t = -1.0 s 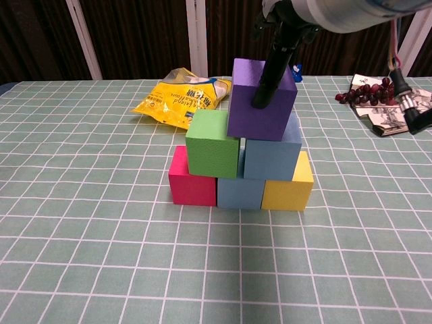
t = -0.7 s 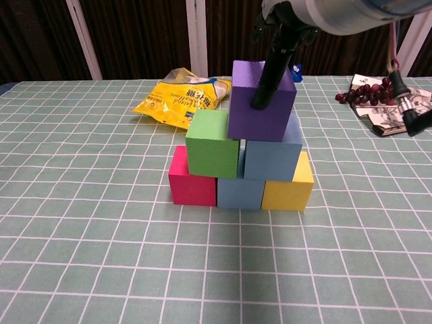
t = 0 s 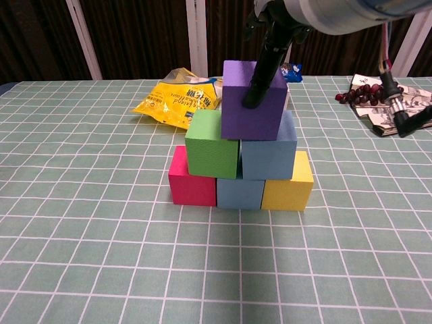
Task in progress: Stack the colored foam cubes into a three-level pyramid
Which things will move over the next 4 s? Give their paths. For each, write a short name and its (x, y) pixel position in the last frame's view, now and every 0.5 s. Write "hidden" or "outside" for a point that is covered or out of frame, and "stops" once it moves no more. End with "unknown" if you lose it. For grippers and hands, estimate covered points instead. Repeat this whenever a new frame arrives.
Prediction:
robot's right hand: (258, 82) (258, 82) (256, 81) (250, 75) (252, 76) (250, 67) (269, 36) outside outside

